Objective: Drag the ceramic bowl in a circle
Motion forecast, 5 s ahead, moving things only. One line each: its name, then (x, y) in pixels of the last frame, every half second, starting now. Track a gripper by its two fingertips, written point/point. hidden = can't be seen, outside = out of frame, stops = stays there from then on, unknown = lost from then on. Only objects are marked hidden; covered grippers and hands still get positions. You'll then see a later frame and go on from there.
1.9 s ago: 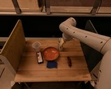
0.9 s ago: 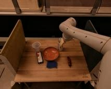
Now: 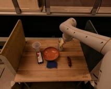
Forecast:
orange ceramic bowl: (51, 54) (51, 54) (51, 54) (51, 54) (51, 54) (51, 54) (51, 54) (51, 54) (51, 56) (51, 60) (51, 58)
blue sponge: (52, 65) (52, 65) (52, 65) (52, 65) (52, 65) (52, 65) (52, 65) (52, 65) (53, 67) (55, 70) (55, 70)
robot's right gripper: (61, 46)/(72, 42) (59, 50)/(71, 48) (59, 51)/(70, 48) (54, 58)/(65, 55) (53, 59)/(64, 57) (52, 59)/(62, 57) (52, 57)/(62, 56) (53, 59)/(61, 58) (57, 59)/(59, 59) (57, 58)/(59, 57) (57, 55)/(59, 55)

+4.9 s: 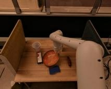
orange ceramic bowl: (51, 58) (51, 58) (53, 55) (52, 53) (52, 55) (54, 57) (54, 54) (52, 54) (51, 56) (55, 58) (54, 55)
robot's right gripper: (57, 56)/(59, 55) (58, 55)/(59, 55) (60, 53)/(62, 53) (58, 51)/(60, 50) (56, 53)/(58, 53) (62, 57)/(64, 56) (63, 53)/(65, 53) (58, 52)/(60, 51) (57, 55)/(59, 55) (63, 57)/(65, 56) (61, 54)/(63, 53)

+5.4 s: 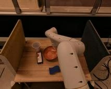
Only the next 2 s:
orange ceramic bowl: (51, 53) (50, 55) (54, 55) (52, 53) (51, 52)
robot's right gripper: (58, 52)/(59, 51) (57, 54)/(58, 54) (61, 54)/(63, 53) (58, 50)/(60, 49) (57, 51)/(60, 49)

